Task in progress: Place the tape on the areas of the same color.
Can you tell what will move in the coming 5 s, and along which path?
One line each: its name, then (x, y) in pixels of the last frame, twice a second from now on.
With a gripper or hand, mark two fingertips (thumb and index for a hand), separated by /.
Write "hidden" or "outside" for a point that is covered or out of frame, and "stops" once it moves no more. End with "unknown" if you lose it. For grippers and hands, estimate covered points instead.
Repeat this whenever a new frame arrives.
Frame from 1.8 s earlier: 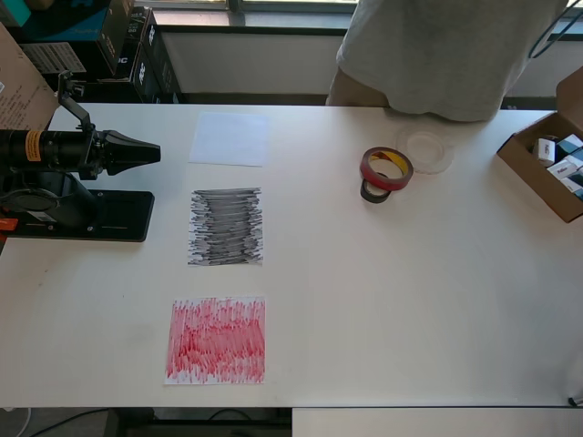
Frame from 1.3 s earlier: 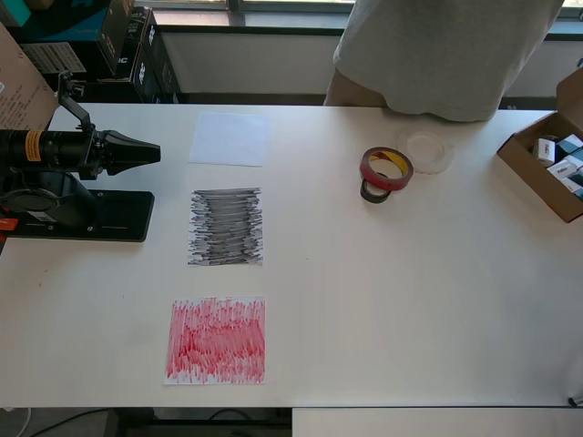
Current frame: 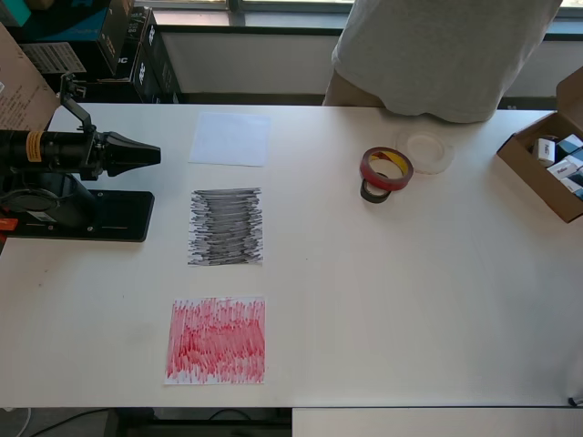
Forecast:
hand on the left: outside outside outside outside outside (376, 104)/(367, 111) (356, 92)/(348, 97) (336, 80)/(328, 84) (324, 73)/(316, 76) outside outside
hand on the right: outside outside outside outside outside outside outside outside (537, 63)/(538, 76) (489, 45)/(493, 51) (428, 51)/(432, 71)
robot's right gripper: (160, 153)/(160, 153) (153, 130)/(153, 131) (151, 61)/(151, 61) outside outside (371, 22)/(371, 22) (363, 86)/(363, 86) (379, 132)/(379, 133) (381, 153)/(379, 163) (380, 156)/(376, 170) (383, 163)/(375, 176)

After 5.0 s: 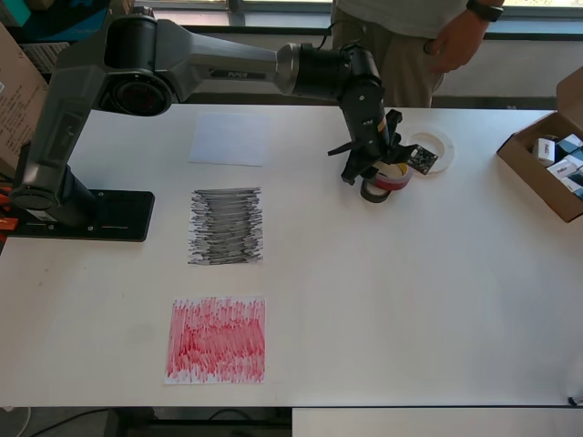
red tape roll: (386, 168) (386, 168) (386, 168) (386, 168) (393, 165) (395, 157) (377, 171) (293, 269) (230, 320) (213, 338) (214, 335)
hand on the left: outside outside (350, 33)/(341, 37) (343, 13)/(334, 18) (348, 33)/(340, 38) (351, 29)/(343, 35) (353, 37)/(346, 43) (352, 49)/(344, 56) (353, 56)/(345, 62) (356, 45)/(350, 51) (356, 49)/(349, 55)
hand on the right: (428, 51)/(432, 71) (475, 80)/(476, 89) (471, 102)/(475, 109) (476, 107)/(482, 114) (486, 106)/(491, 114) (484, 107)/(491, 114) (488, 107)/(494, 113) (489, 106)/(496, 112) (484, 106)/(492, 113) (487, 106)/(495, 113) outside
robot's right gripper: (383, 163)/(375, 176) (385, 167)/(377, 180) (384, 168)/(376, 181) (383, 172)/(375, 184) (380, 176)/(378, 180) (385, 166)/(382, 170) (375, 184)/(373, 190) (278, 288)/(275, 295) (223, 339)/(220, 346) (204, 360)/(202, 367) (209, 364)/(207, 371)

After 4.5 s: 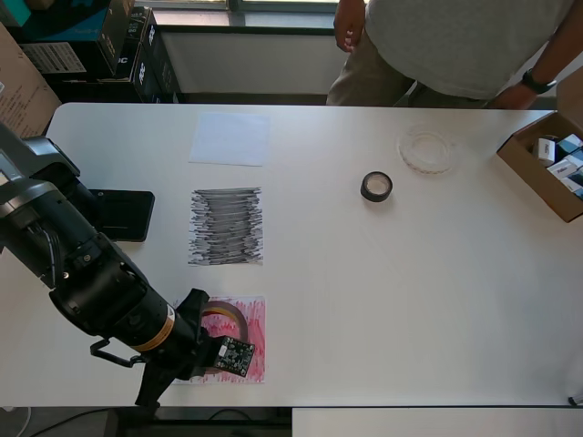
hand on the right: (487, 106)/(495, 113) outside outside outside outside outside outside (472, 87)/(455, 110) (473, 91)/(460, 111) (474, 96)/(465, 112) (476, 98)/(466, 112)
robot's right gripper: (204, 360)/(202, 367) (209, 364)/(207, 371) (209, 349)/(207, 356) (207, 351)/(205, 358) (210, 355)/(208, 362) (210, 355)/(208, 362) (212, 351)/(207, 367) (209, 355)/(202, 373) (278, 244)/(272, 263) (390, 148)/(389, 163) (421, 182)/(420, 196)

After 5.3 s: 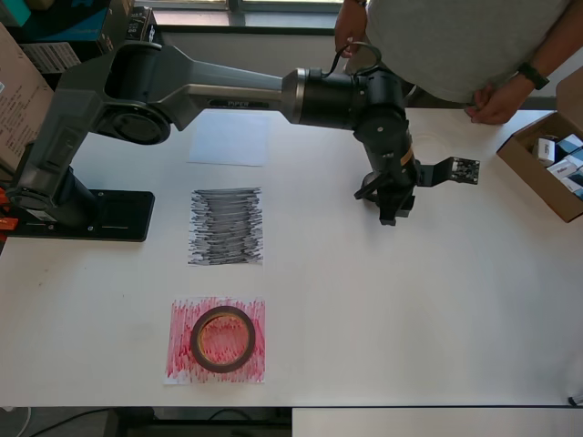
small black tape roll: (376, 187) (376, 187) (376, 187) (376, 187) (376, 187) (376, 187) (365, 192) (316, 202) (266, 212) (235, 218) (230, 219)
hand on the right: (476, 98)/(465, 111) (476, 98)/(465, 110) (476, 98)/(465, 110) (476, 98)/(465, 110) (476, 98)/(465, 110) (477, 98)/(465, 110) (480, 96)/(469, 109) (482, 100)/(478, 110) (484, 103)/(487, 112) (486, 106)/(492, 113) (487, 106)/(494, 112)
robot's right gripper: (407, 195)/(406, 208) (379, 188)/(379, 200) (380, 184)/(379, 195) (377, 187)/(376, 198) (376, 194)/(376, 198) (377, 192)/(377, 195) (369, 198)/(369, 201) (324, 211)/(325, 214) (266, 214)/(267, 217) (239, 223)/(239, 226) (232, 223)/(233, 226)

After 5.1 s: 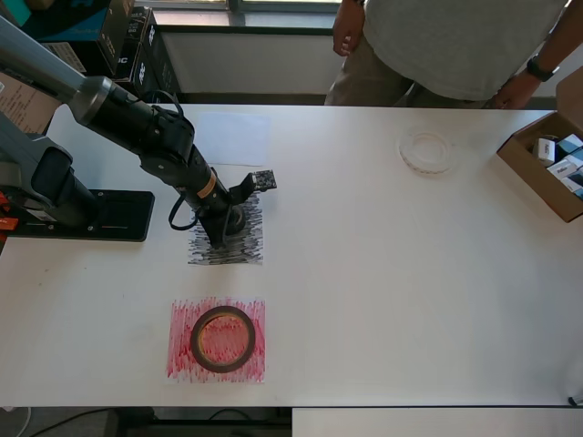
white tape roll: (427, 149) (427, 149) (427, 149) (427, 149) (427, 149) (428, 150) (429, 155) (409, 203) (385, 247) (380, 256) (379, 255)
hand on the left: (353, 49)/(346, 56) (353, 49)/(346, 56) (353, 50)/(345, 56) (353, 50)/(346, 56) (353, 50)/(347, 55) (353, 46)/(345, 52) (349, 42)/(342, 46) (347, 23)/(339, 27) (351, 26)/(344, 31) (349, 38)/(342, 44) (350, 31)/(344, 36)
hand on the right: (487, 106)/(494, 112) (493, 106)/(499, 113) (491, 106)/(498, 113) (489, 106)/(495, 112) (483, 104)/(486, 111) (456, 104)/(452, 113) (436, 134)/(441, 147) (420, 182)/(423, 197) (406, 228)/(412, 243) (433, 133)/(438, 145) (417, 157)/(419, 174)
robot's right gripper: (232, 224)/(233, 226) (232, 223)/(233, 227) (231, 218)/(235, 227) (245, 174)/(250, 182) (273, 80)/(276, 91) (382, 3)/(384, 17) (419, 110)/(418, 122) (408, 138)/(404, 148) (408, 152)/(405, 162) (415, 179)/(412, 190) (405, 239)/(402, 250)

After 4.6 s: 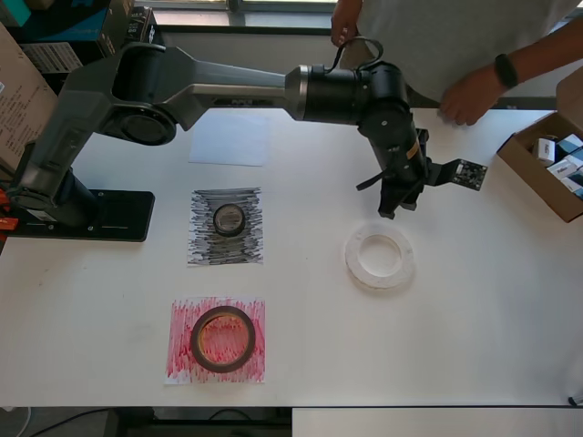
white tape roll: (380, 256) (379, 255) (363, 242) (337, 196) (329, 168) stops
hand on the left: (348, 41)/(341, 46) (351, 28)/(345, 33) (354, 19)/(349, 24) (355, 20)/(351, 25) (354, 23)/(349, 28) (354, 28)/(348, 34) (353, 36)/(347, 41) stops
hand on the right: (441, 107)/(445, 118) (411, 169)/(413, 188) (380, 196)/(377, 217) (359, 157)/(350, 173) (369, 107)/(368, 120) (418, 94)/(423, 104) (482, 106)/(488, 113) (478, 106)/(485, 113) stops
robot's right gripper: (416, 189)/(412, 200) (402, 250)/(398, 262) (393, 272)/(388, 284) (394, 257)/(390, 269) (375, 220)/(374, 231) (338, 151)/(339, 161) (330, 143)/(331, 152) (330, 147)/(330, 156) stops

